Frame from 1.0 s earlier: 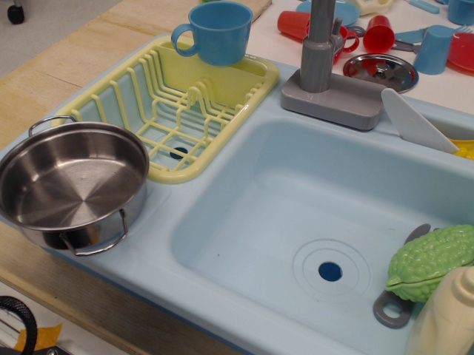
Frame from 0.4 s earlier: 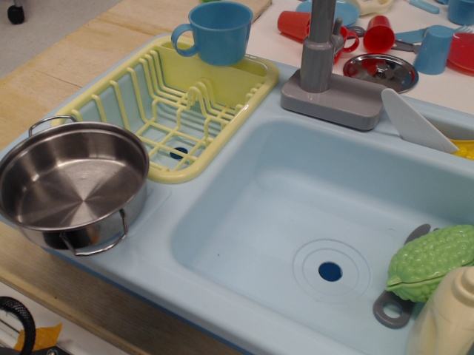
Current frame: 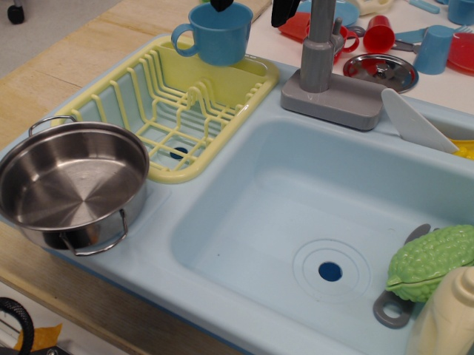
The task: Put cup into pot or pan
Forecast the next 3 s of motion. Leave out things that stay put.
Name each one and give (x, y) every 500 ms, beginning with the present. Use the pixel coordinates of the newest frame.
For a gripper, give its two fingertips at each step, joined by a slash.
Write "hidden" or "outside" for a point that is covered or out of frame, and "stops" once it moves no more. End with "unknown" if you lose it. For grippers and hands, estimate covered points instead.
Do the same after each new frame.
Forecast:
blue cup with handle: (217, 33) (214, 37) (210, 42) (154, 27) (67, 4) (45, 59) (65, 150)
black robot gripper: (219, 10)/(278, 27) (222, 26)/(266, 40) (225, 46)/(245, 60) (172, 27)/(192, 39) (90, 0)/(115, 10) (62, 57)/(90, 65) (44, 99)/(96, 101)

